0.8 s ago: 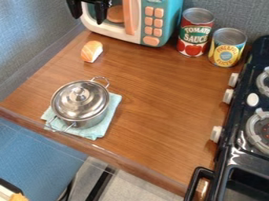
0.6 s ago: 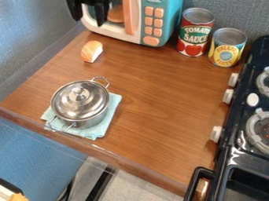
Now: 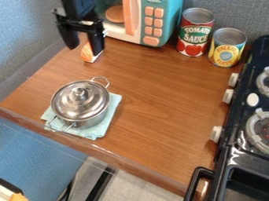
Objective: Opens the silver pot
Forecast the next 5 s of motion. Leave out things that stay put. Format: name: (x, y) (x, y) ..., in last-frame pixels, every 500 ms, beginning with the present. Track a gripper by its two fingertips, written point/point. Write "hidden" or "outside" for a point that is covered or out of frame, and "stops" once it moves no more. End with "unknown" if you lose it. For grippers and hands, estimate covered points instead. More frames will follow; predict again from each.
silver pot lid: (80, 100) (80, 100) (80, 100) (80, 101) (80, 101) (115, 93) (150, 85) (178, 74) (187, 74) (191, 76) (194, 77)
black robot gripper: (73, 48)/(96, 55) (69, 70)/(91, 81) (71, 80)/(88, 88) (74, 90)/(86, 95) (76, 100)/(84, 103) (110, 90)/(119, 93) (144, 80)/(154, 83) (173, 72)/(182, 74) (181, 68)/(193, 73) (184, 65)/(201, 73) (185, 64)/(206, 73)

